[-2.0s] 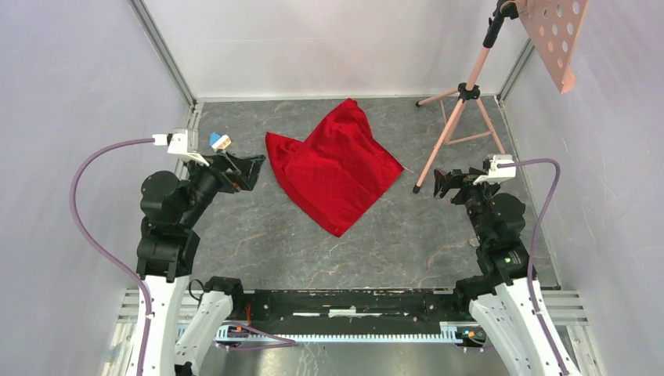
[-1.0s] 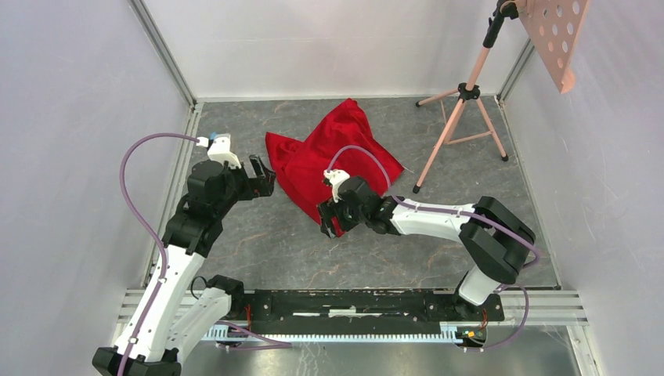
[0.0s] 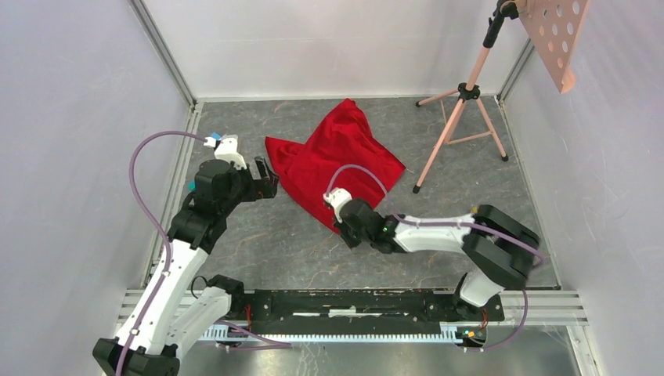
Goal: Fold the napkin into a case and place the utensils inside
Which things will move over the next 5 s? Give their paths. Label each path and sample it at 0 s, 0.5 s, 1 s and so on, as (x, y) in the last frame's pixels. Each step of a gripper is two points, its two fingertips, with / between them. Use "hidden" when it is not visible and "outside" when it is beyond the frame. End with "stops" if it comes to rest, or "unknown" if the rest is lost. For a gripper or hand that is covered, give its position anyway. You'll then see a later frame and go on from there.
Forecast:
red cloth napkin: (336, 169) (342, 173) (347, 177) (337, 181) (300, 185) (294, 191) (331, 185) (331, 171) (328, 171) (319, 184) (326, 191)
robot's left gripper: (249, 178)/(277, 176) (264, 221)/(282, 205) (268, 209)/(280, 191) (278, 183)/(278, 183) (204, 124)/(204, 124) (181, 100)/(181, 100) (258, 118)/(268, 113) (262, 159)/(283, 146) (290, 209)/(311, 195) (264, 234)/(285, 216) (277, 216)/(297, 200)
robot's right gripper: (343, 233)/(343, 233) (388, 241)/(388, 241) (389, 234)/(389, 234) (390, 232)/(390, 232) (385, 184)/(385, 184) (398, 132)/(398, 132) (401, 127)/(422, 122) (379, 164)/(400, 157) (368, 193)/(386, 186) (360, 219)/(377, 212) (359, 185)/(382, 177)

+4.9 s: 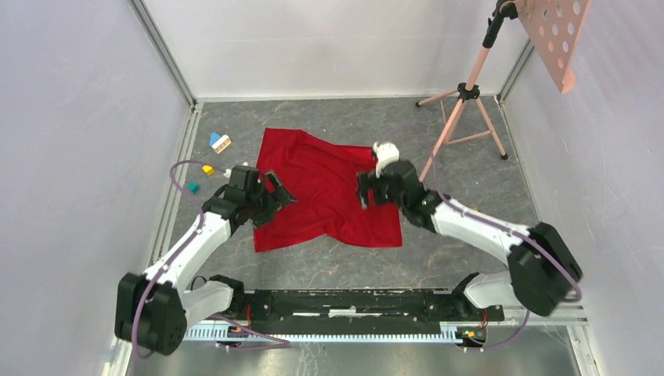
robot's left gripper: (275, 216)/(295, 200) (299, 216)/(320, 202) (295, 216)/(317, 203) (272, 226)/(294, 211) (270, 191)/(289, 173) (286, 151)/(302, 134) (294, 175)/(314, 160) (278, 222)/(299, 207) (271, 232)/(291, 214) (262, 237)/(280, 216) (260, 235)/(279, 216)
robot's right gripper: (358, 192)/(381, 183) (363, 166)/(373, 157) (364, 163)/(368, 159) (380, 133)/(380, 133) (370, 121)/(389, 108) (361, 183)/(378, 175) (375, 234)/(382, 229) (394, 239)/(404, 235) (380, 224)/(402, 218) (378, 231)/(396, 226) (385, 236)/(406, 229)

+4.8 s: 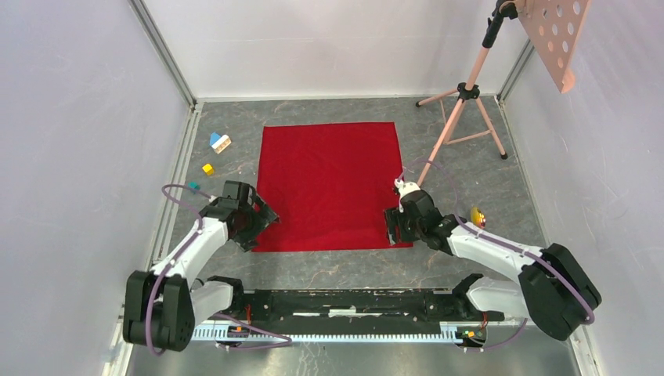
robot's left gripper: (259, 242)/(277, 221) (262, 206)/(282, 193) (255, 201)/(279, 194) (257, 204)/(282, 198) (259, 205)/(284, 199) (259, 206)/(283, 200) (257, 205)/(282, 199) (254, 207)/(280, 200) (258, 259)/(272, 247) (261, 262)/(273, 249) (264, 260)/(273, 251)
robot's right gripper: (387, 235)/(407, 229) (389, 223)/(417, 220) (403, 236)/(427, 244) (402, 241)/(419, 249) (400, 237)/(415, 245) (401, 240)/(413, 246) (406, 241)/(407, 242) (405, 232)/(405, 232) (411, 232)/(411, 232) stops

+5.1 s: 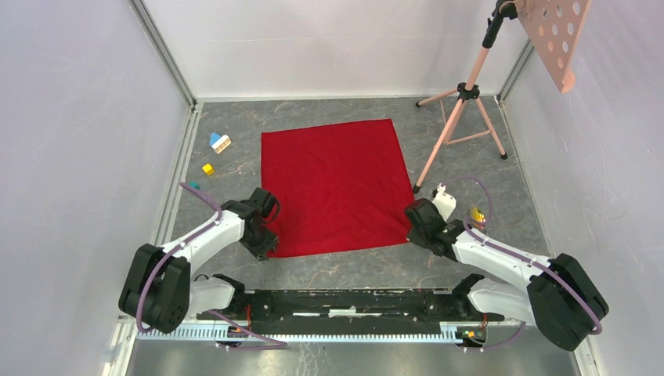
red cloth napkin: (333, 189) (319, 192) (305, 194) (308, 201) (333, 193) (336, 190) (335, 196) (335, 200) stops
robot's left gripper: (267, 257)/(272, 251) (272, 226)/(272, 226) (215, 154)/(215, 154) (239, 102)/(239, 102) (271, 136)/(271, 136) (275, 146)/(275, 146) (274, 194)/(274, 194) (270, 216)/(270, 216) (267, 219)/(267, 219) stops
robot's right gripper: (413, 234)/(413, 234) (405, 218)/(405, 218) (416, 177)/(416, 177) (405, 136)/(405, 136) (401, 137)/(401, 137) (392, 142)/(392, 142) (397, 186)/(397, 186) (400, 215)/(400, 215) (400, 224)/(400, 224) (400, 223)/(400, 223) (401, 229)/(401, 229)

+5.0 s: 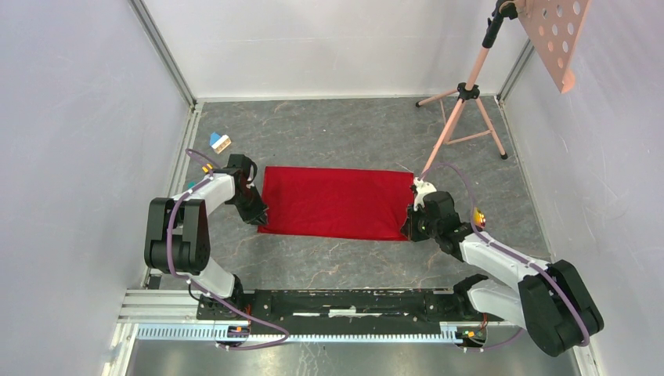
robot's left gripper: (266, 224)/(266, 224) (264, 225)/(266, 225) (264, 226)/(265, 225) (263, 227)/(265, 225) (251, 229)/(270, 218) (259, 225)/(282, 210) (255, 227)/(279, 212) (259, 229)/(282, 215) (262, 208)/(284, 192) (273, 180)/(292, 164) (271, 178)/(289, 162)
robot's right gripper: (401, 229)/(401, 229) (401, 230)/(401, 230) (401, 230)/(401, 230) (400, 231)/(400, 231) (399, 233)/(410, 230) (385, 224)/(398, 221) (389, 234)/(402, 231) (388, 232)/(400, 228) (387, 218)/(401, 215) (382, 186)/(394, 183) (389, 184)/(401, 182)

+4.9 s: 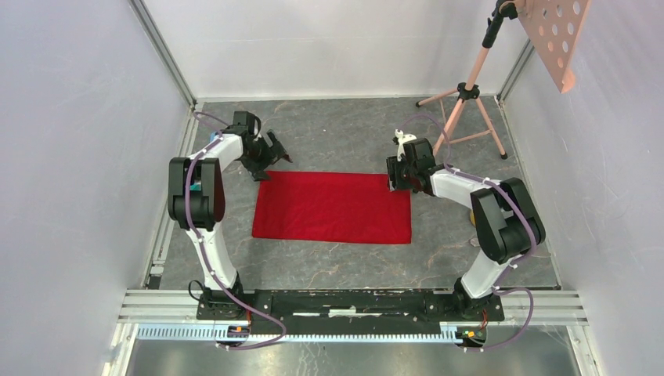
robot's left gripper: (271, 177)/(290, 162) (268, 175)/(287, 159) (262, 177)/(281, 161) (259, 165)/(280, 150) (281, 160)/(306, 153) (282, 159)/(307, 153) stops
robot's right gripper: (389, 184)/(401, 182) (388, 182)/(401, 179) (390, 182)/(402, 180) (381, 182)/(400, 177) (363, 222)/(378, 218) (372, 230)/(390, 228) (387, 197)/(407, 196) (395, 206)/(410, 204) (395, 214)/(407, 212) (400, 214)/(407, 213) (400, 214)/(400, 214)

